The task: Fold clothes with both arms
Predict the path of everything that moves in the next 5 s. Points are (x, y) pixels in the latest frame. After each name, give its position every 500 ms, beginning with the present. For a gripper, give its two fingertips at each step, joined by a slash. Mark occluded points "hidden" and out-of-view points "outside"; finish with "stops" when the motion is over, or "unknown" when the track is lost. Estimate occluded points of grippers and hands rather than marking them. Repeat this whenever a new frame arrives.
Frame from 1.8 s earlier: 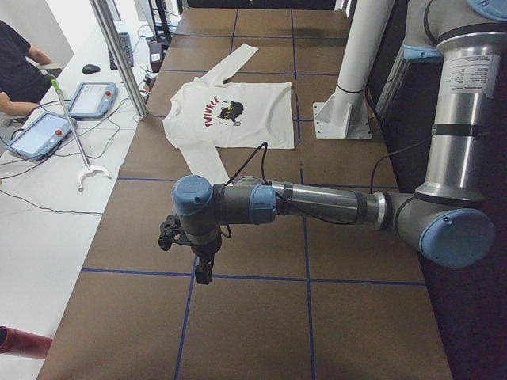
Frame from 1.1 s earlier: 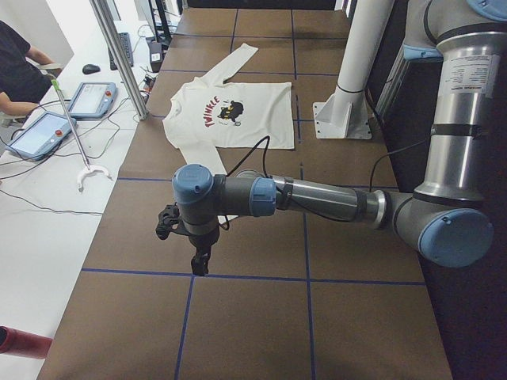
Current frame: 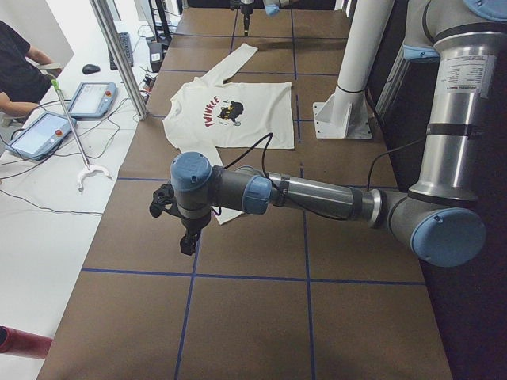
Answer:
robot's left gripper: (193, 250)/(204, 224) (193, 249)/(204, 223) (193, 250)/(204, 223) (193, 250)/(204, 223) (193, 249)/(204, 223) (193, 250)/(204, 223) (193, 249)/(204, 223) (192, 249)/(203, 223) (190, 250)/(202, 223) (189, 252)/(201, 226) (184, 260)/(196, 233)
robot's right gripper: (247, 37)/(246, 31) (250, 47)/(250, 40) (252, 49)/(251, 42) (251, 51)/(251, 44) (252, 51)/(251, 47) (251, 50)/(251, 49) (248, 48)/(248, 48) (231, 50)/(231, 50) (205, 51)/(205, 51) (214, 69)/(214, 69) (231, 89)/(231, 89)

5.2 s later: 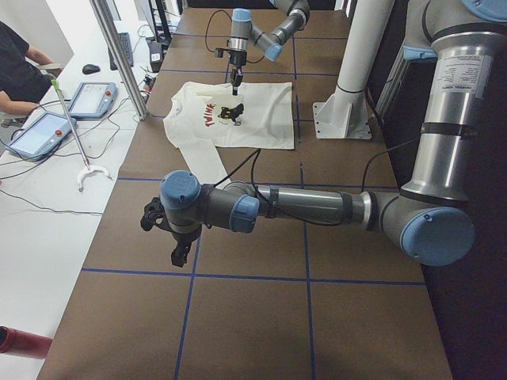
robot's left gripper: (184, 261)/(196, 234) (184, 262)/(196, 235) (183, 261)/(195, 234) (182, 261)/(193, 234) (180, 260)/(192, 233) (179, 256)/(190, 229) (183, 239)/(189, 214) (208, 218)/(208, 197) (230, 212)/(225, 193) (232, 221)/(227, 203) (233, 224)/(228, 208)
robot's right gripper: (235, 97)/(234, 96) (233, 101)/(233, 101) (232, 101)/(231, 101) (234, 104)/(234, 104) (233, 127)/(231, 126) (237, 130)/(233, 125) (228, 112)/(228, 103) (222, 82)/(224, 73) (220, 63)/(220, 55) stops

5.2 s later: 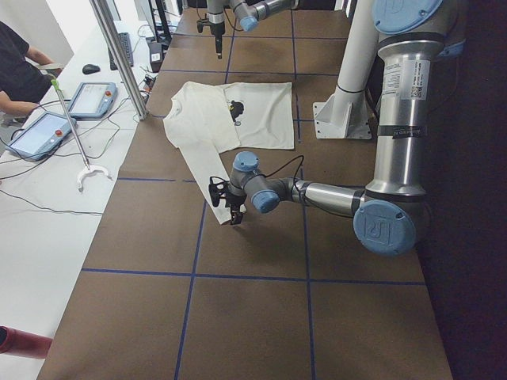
cream long-sleeved shirt: (225, 124) (225, 124) (225, 124) (225, 124) (225, 124) (226, 121) (227, 117) stops
robot's left gripper: (233, 224)/(228, 208) (233, 223)/(229, 209) (232, 221)/(229, 211) (231, 214)/(231, 213) (226, 190)/(226, 189) (210, 143)/(210, 143) (209, 83)/(209, 83) (221, 61)/(221, 60) (229, 72)/(229, 71) (243, 78)/(242, 72) (242, 83)/(240, 68)
robot's right gripper: (221, 60)/(221, 52) (221, 60)/(221, 52) (221, 60)/(221, 52) (221, 60)/(221, 52) (224, 59)/(224, 51) (233, 50)/(234, 42) (238, 45)/(238, 37) (238, 45)/(239, 38) (237, 46)/(238, 38) stops

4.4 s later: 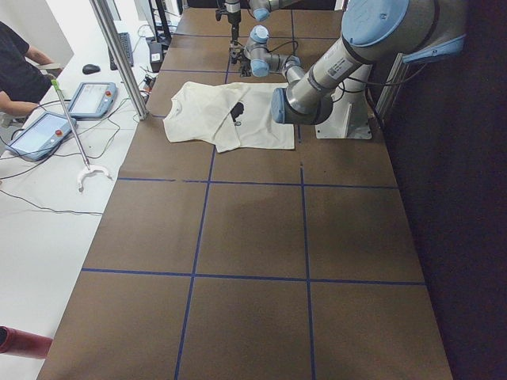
robot's left gripper: (241, 76)/(240, 74) (243, 83)/(241, 68) (238, 92)/(236, 78) (235, 111)/(237, 96) (236, 122)/(241, 108) (237, 122)/(242, 108) (237, 121)/(242, 107) (237, 121)/(243, 106) (237, 121)/(243, 106) (238, 122)/(243, 108) (258, 138)/(258, 122)
robot's right gripper: (237, 46)/(238, 39) (235, 47)/(236, 40) (236, 57)/(238, 51) (250, 70)/(253, 64) (275, 84)/(278, 77) (286, 88)/(289, 80) (287, 89)/(290, 81) (288, 89)/(291, 82) (290, 88)/(291, 87) (290, 86)/(290, 86) (288, 81)/(288, 81)

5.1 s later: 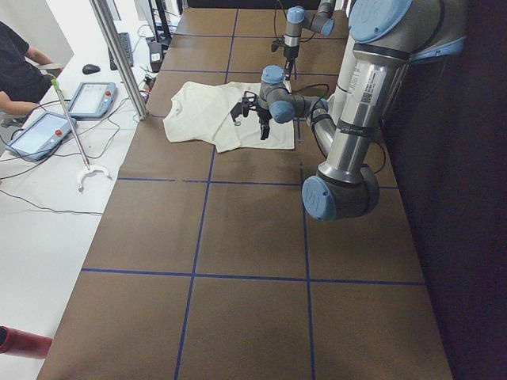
cream long-sleeved shirt: (229, 116) (229, 115) (230, 114) (230, 114) (230, 114) (230, 114) (230, 114) (230, 114) (232, 114) (241, 116) (249, 117)
robot's left gripper: (264, 140)/(263, 125) (291, 149)/(287, 137) (296, 151)/(292, 141) (295, 152)/(291, 142) (293, 152)/(289, 142) (291, 150)/(288, 142) (291, 150)/(287, 142) (290, 150)/(288, 144) (290, 150)/(289, 146) (291, 143)/(291, 143) (308, 129)/(308, 128)
robot's right gripper: (288, 81)/(288, 80) (286, 79)/(286, 79) (284, 78)/(284, 78) (283, 78)/(284, 77) (284, 78)/(284, 77) (284, 77)/(284, 77) (284, 77)/(284, 77) (284, 77)/(284, 77) (284, 78)/(284, 77) (284, 77)/(285, 77) (293, 72)/(294, 72)

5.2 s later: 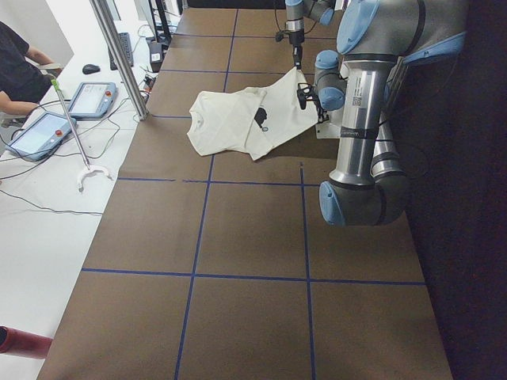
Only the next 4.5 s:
cream long-sleeved shirt: (253, 118) (244, 120) (236, 123) (231, 123) (227, 123) stops
robot's left gripper: (320, 122)/(320, 122) (313, 119)/(313, 119) (268, 124)/(268, 124) (229, 134)/(229, 134) (208, 151)/(208, 151) (203, 153)/(203, 153) stops
robot's right gripper: (299, 70)/(299, 70) (288, 68)/(288, 68) (248, 70)/(248, 70) (220, 75)/(220, 75) (207, 80)/(208, 80) (205, 83)/(206, 83) stops

